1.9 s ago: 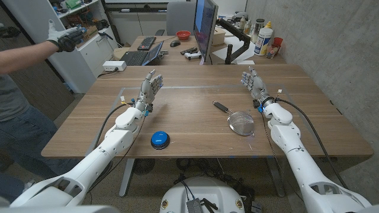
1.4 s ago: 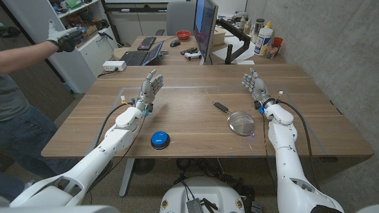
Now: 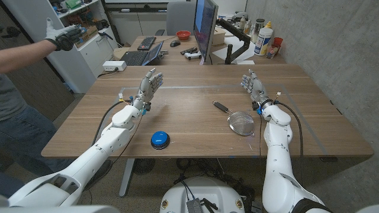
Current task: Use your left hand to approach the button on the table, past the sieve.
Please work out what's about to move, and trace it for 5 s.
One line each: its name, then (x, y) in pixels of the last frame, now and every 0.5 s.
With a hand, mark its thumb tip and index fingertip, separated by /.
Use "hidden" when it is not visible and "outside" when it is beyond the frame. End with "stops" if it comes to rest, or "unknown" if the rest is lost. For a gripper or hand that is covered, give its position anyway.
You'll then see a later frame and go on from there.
left robot hand: (155, 69)/(162, 73) (153, 69)/(159, 73) (148, 67)/(156, 71) (146, 66)/(154, 69) (146, 64)/(155, 67) (145, 64)/(155, 65) (144, 66)/(154, 66) (143, 67)/(153, 65) (141, 68)/(151, 64) (139, 70)/(151, 63) (137, 71)/(149, 63)
right robot hand: (250, 69)/(243, 76) (249, 68)/(243, 75) (247, 67)/(241, 73) (245, 66)/(240, 73) (244, 65)/(240, 71) (244, 63)/(239, 70) stops
gloved human hand: (48, 18)/(77, 25) (46, 17)/(74, 25) (43, 16)/(72, 24) (41, 16)/(70, 24) (38, 13)/(68, 21) (37, 12)/(66, 20) (36, 12)/(66, 19) stops

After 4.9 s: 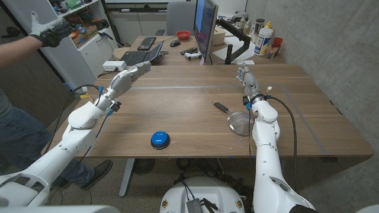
left robot hand: (137, 70)/(149, 62) (137, 74)/(149, 65) (137, 77)/(149, 67) (138, 81)/(150, 69) (140, 84)/(152, 72) (143, 90)/(156, 76) (146, 96)/(159, 81) (148, 103)/(162, 87) (149, 110)/(164, 92) (149, 115)/(165, 97) (149, 119)/(165, 102)

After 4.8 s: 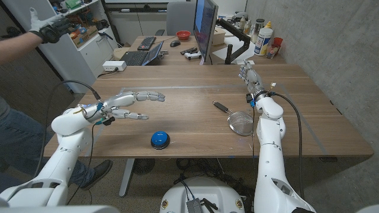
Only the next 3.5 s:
left robot hand: (149, 118)/(165, 100) (150, 121)/(165, 104) (150, 124)/(166, 109) (150, 128)/(166, 113) (150, 132)/(165, 118) (150, 135)/(165, 121) (152, 137)/(168, 123) (155, 138)/(171, 124)
gloved human hand: (31, 8)/(62, 14) (31, 7)/(62, 14) (30, 6)/(61, 13) (28, 5)/(60, 12) (26, 4)/(58, 10) (26, 3)/(58, 9) stops

